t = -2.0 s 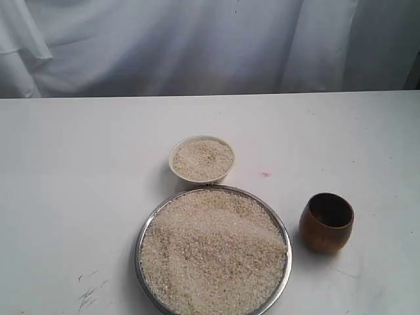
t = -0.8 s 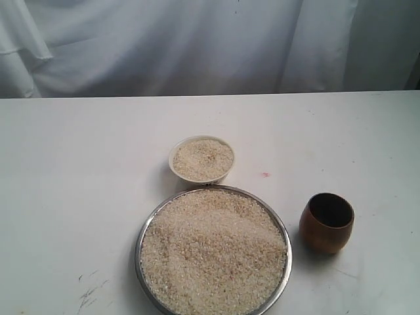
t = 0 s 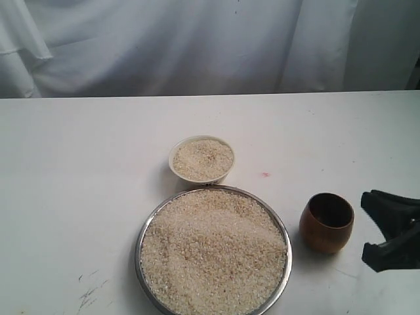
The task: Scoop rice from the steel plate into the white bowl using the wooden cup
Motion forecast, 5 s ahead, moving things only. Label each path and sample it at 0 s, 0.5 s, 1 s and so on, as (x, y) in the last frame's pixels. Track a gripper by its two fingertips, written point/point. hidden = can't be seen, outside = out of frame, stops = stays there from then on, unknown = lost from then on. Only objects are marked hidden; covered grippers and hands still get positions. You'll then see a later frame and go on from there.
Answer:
wooden cup: (326, 222) (326, 222) (326, 222) (324, 221) (316, 214) (316, 213) (316, 212) (314, 207) (311, 186) (310, 146) hidden
robot's right gripper: (370, 195)/(375, 194) (344, 223)/(384, 210) (337, 248)/(377, 225) (319, 252)/(355, 235) (301, 234)/(336, 217) (294, 229)/(339, 207) (289, 227)/(329, 206) (290, 225)/(322, 209) (288, 208)/(319, 191) (298, 156)/(335, 124) (283, 177)/(300, 129)

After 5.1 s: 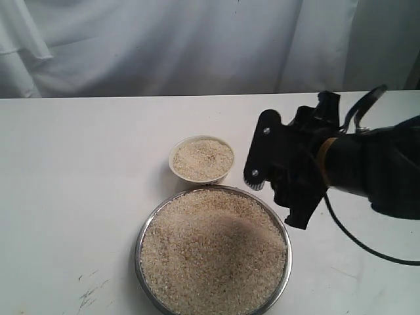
wooden cup: hidden (257, 176) hidden hidden hidden hidden hidden hidden (203, 262) (200, 234) (195, 186)
steel plate of rice: (214, 253) (214, 253) (214, 253) (214, 253) (214, 253) (195, 258) (191, 259) (189, 262) (187, 264) stops
robot's right gripper: (277, 181)/(289, 131) (277, 189)/(263, 143) (281, 219)/(256, 177) (267, 223)/(243, 183) (252, 239)/(224, 201) (222, 261)/(201, 217) (226, 259)/(202, 218) (228, 287)/(198, 246) (217, 302)/(201, 253) (211, 286)/(204, 237) (199, 217)/(195, 173)

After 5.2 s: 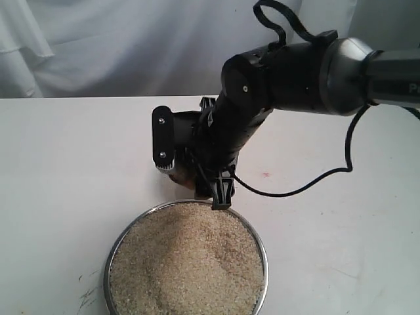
wooden cup: (192, 167) (217, 112) (227, 101) (222, 112) (211, 109) (206, 107) (207, 107) (210, 100) (216, 121) (218, 113) (220, 105)
robot's right gripper: (201, 195)/(197, 152) (224, 129)/(227, 87) (231, 120)/(227, 80) (226, 125)/(210, 90) (218, 117)/(194, 86) (219, 110)/(190, 83) (222, 109)/(192, 83) (225, 108)/(193, 83) (233, 126)/(201, 103) (234, 118)/(201, 95) (232, 109)/(197, 88)

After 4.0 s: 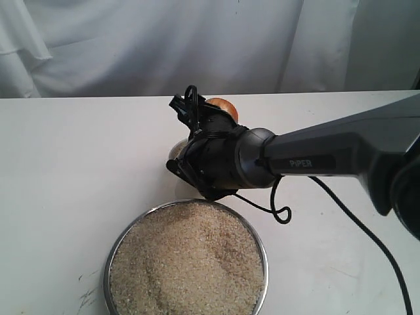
wooden cup: (216, 121) (218, 113) (220, 105) (221, 94) (217, 85) (212, 88) (211, 88) (209, 132) (215, 182) (209, 215) (199, 234)
robot's right gripper: (233, 126)/(201, 103) (234, 118)/(201, 95) (232, 109)/(197, 88) (240, 100)/(206, 77) (245, 82)/(209, 58) (229, 91)/(197, 62) (222, 105)/(216, 61) (220, 158)/(212, 115) (235, 233)/(214, 193) (227, 229)/(218, 184) (210, 275)/(204, 229)

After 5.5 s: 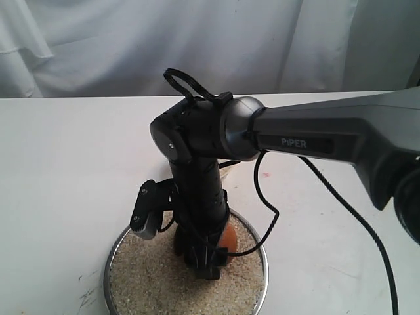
wooden cup: (207, 239) (207, 239) (211, 241) stops
robot's right gripper: (214, 275)/(216, 231) (215, 274)/(217, 229) (204, 269)/(209, 226) (197, 272)/(204, 218) (174, 216)/(197, 179) (202, 206)/(227, 152) (232, 249)/(257, 202) (217, 268)/(238, 219) (204, 266)/(227, 219) (200, 269)/(224, 220) (195, 269)/(223, 221)

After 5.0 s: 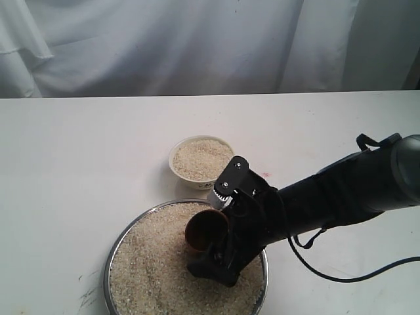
wooden cup: (213, 241) (223, 236) (227, 226) (217, 247) (208, 248) (206, 248) (209, 246) stops
robot's right gripper: (195, 269)/(223, 221) (196, 267)/(217, 231) (209, 253)/(227, 214) (206, 276)/(215, 229) (206, 280)/(207, 230) (203, 278)/(201, 229) (189, 286)/(191, 223) (160, 238)/(179, 179) (210, 236)/(238, 176) (220, 253)/(241, 199) (218, 275)/(236, 224)

